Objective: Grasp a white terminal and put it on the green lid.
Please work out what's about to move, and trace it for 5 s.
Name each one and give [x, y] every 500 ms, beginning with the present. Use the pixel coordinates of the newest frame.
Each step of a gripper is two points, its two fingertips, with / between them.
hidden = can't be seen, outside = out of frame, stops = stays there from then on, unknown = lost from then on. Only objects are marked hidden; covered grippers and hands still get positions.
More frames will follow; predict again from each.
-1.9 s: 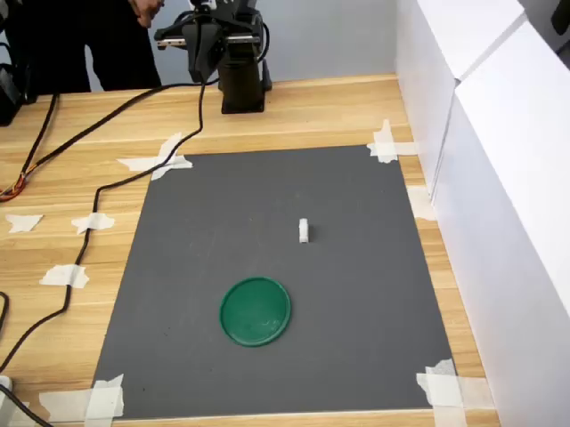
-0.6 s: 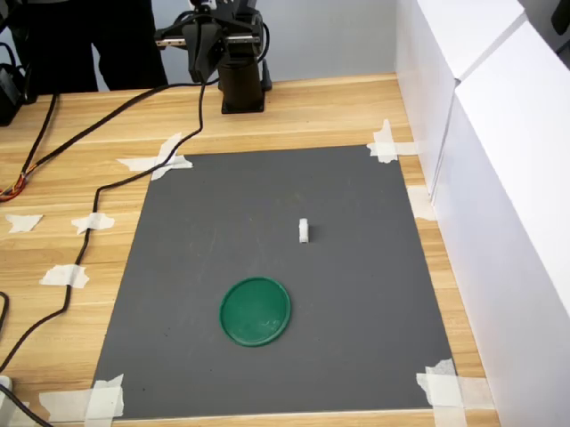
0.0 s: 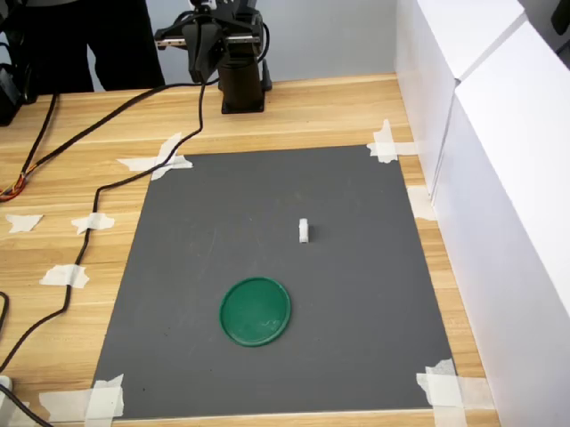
gripper: [201, 80]/[201, 80] [210, 77]/[210, 77] [214, 90]/[214, 90] [224, 122]/[217, 124] [243, 133]/[195, 145] [245, 145]/[195, 157] [305, 157]/[259, 173] [317, 201]/[272, 215] [322, 219]/[278, 233] [323, 221]/[280, 234] [323, 225]/[283, 238]

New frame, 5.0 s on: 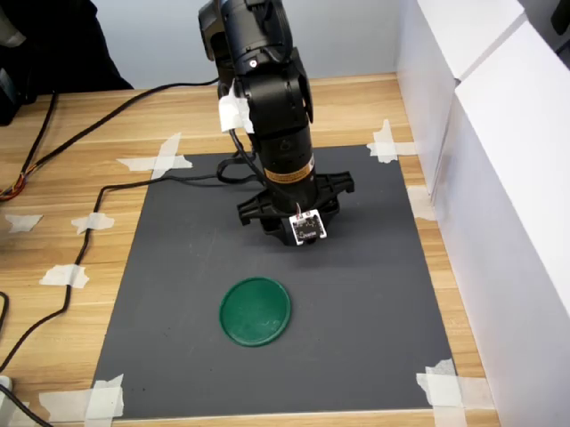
gripper: [323, 225]/[283, 238] [309, 232]/[299, 235] [308, 233]/[301, 235] [306, 238]/[297, 240] [254, 274]/[245, 276] [253, 300]/[245, 302] [263, 298]/[238, 307] [265, 287]/[217, 301] [228, 198]/[227, 198] [179, 117]/[179, 117] [204, 113]/[204, 113]

